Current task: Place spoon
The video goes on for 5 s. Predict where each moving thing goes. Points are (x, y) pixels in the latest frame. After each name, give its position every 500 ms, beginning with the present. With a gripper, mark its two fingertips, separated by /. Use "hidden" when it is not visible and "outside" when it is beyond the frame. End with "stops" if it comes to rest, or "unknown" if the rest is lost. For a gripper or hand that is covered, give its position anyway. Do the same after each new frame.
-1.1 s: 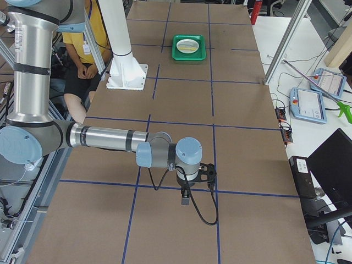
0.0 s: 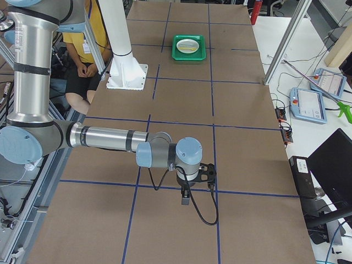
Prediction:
yellow spoon: (188, 50) (188, 50) (188, 50) (188, 50) (188, 50) (188, 50) (189, 51) (191, 52) (191, 54) stops
right gripper: outside outside (194, 42)/(194, 40) (190, 47)/(190, 45) (187, 50)/(187, 48) (187, 50)/(187, 49) (189, 52)/(189, 50) (190, 53)/(190, 51) (191, 53)/(191, 51) (194, 48)/(194, 47) (195, 45)/(195, 43)

